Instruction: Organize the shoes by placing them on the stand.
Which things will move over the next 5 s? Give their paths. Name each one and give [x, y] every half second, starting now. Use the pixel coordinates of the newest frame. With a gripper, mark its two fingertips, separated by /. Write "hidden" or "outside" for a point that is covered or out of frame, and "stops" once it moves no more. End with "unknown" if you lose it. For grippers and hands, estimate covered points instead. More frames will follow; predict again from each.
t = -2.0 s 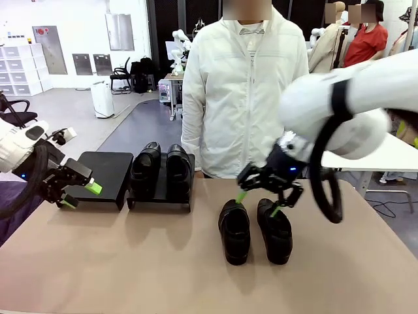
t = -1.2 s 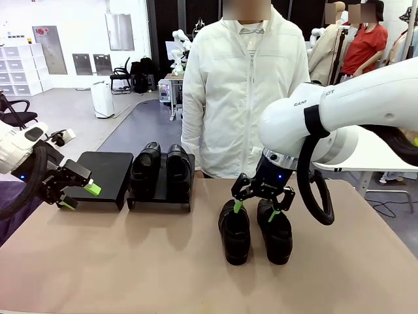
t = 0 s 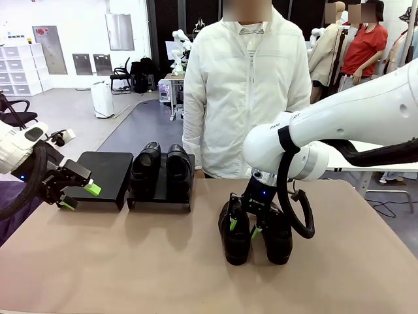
black leather shoe: [234, 232] [233, 232] [239, 222] [252, 205] [264, 203] [265, 224] [196, 267] [163, 258] [159, 257] [163, 259] [163, 259]
robot's right gripper: [251, 236]/[231, 229] [245, 237]/[240, 235] [243, 237]/[242, 236] [256, 211]/[255, 211] [289, 214]/[288, 213] [283, 229]/[282, 228] [213, 283]/[211, 283] [174, 261]/[173, 260] [171, 261]/[167, 260] [181, 249]/[160, 240] [289, 230]/[257, 210]

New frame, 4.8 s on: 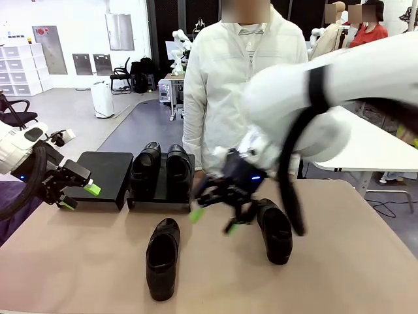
robot's left gripper: [97, 193]/[77, 205] [97, 193]/[77, 205] [97, 193]/[77, 205] [97, 193]/[77, 205] [97, 193]/[77, 205] [103, 182]/[80, 197] [103, 182]/[80, 197] [126, 168]/[99, 183] [123, 214]/[94, 227] [170, 242]/[134, 249] [186, 246]/[152, 250]
robot's right gripper: [232, 234]/[201, 219] [383, 221]/[361, 190] outside stops

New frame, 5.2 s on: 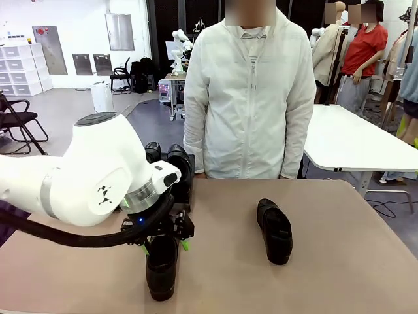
black leather shoe: [163, 259] [163, 259] [163, 259] [163, 259] [164, 258] [154, 250] [106, 215] [62, 210] [71, 203] [79, 178] [78, 165]
robot's left gripper: [187, 246]/[153, 249] [203, 240]/[172, 242] [198, 253]/[166, 254] [190, 256]/[171, 256] [181, 257]/[178, 257] [176, 249]/[174, 248] [118, 216]/[116, 215] [68, 209]/[66, 209] [81, 214]/[79, 214] [89, 178]/[87, 177] [81, 160]/[80, 160]

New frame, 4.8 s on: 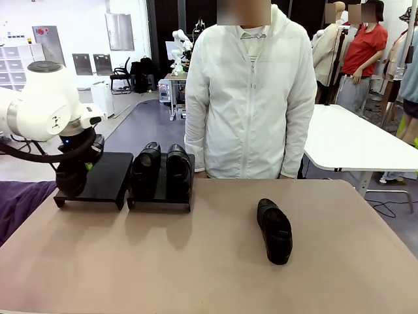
robot's left gripper: [87, 166]/[86, 165] [87, 164]/[85, 163] [90, 169]/[88, 168] [93, 164]/[79, 161] [84, 158]/[56, 152] [73, 188]/[56, 187] [35, 189]/[28, 207] [46, 194]/[38, 209] stops
robot's right gripper: outside outside outside outside outside outside outside outside outside outside [339, 220]/[308, 201]

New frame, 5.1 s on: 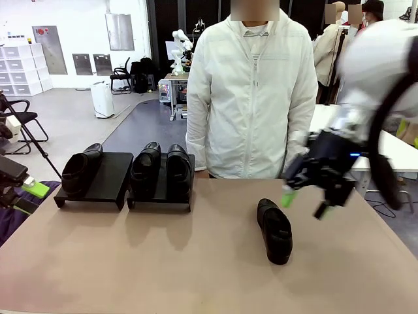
black leather shoe: [276, 232] [276, 232] [276, 232] [276, 232] [276, 232] [272, 231] [274, 229] [275, 236] [242, 244] [200, 252] [197, 257]
robot's right gripper: [318, 218]/[285, 204] [294, 214]/[261, 209] [277, 217]/[247, 213] [272, 225]/[243, 222] [268, 227]/[245, 223] [261, 226]/[253, 225] [263, 222]/[262, 222] [270, 223]/[268, 222] [222, 240]/[220, 239] [190, 242]/[189, 242] [190, 245]/[188, 244]

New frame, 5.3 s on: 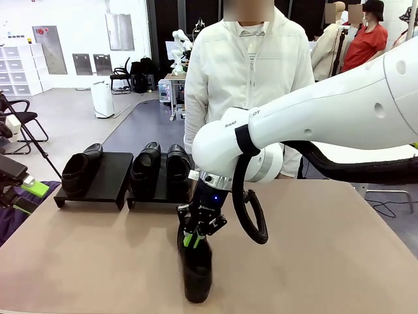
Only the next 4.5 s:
robot's left gripper: [44, 193]/[36, 208] [44, 193]/[36, 208] [44, 193]/[36, 208] [44, 193]/[36, 208] [44, 193]/[36, 208] [44, 193]/[36, 208] [57, 195]/[44, 208] [163, 244]/[124, 242] [177, 248]/[137, 245] [190, 243]/[152, 248]
robot's right gripper: [193, 246]/[185, 244] [210, 238]/[187, 233] [331, 210]/[306, 191] [393, 206]/[382, 175] [389, 207]/[378, 177] stops

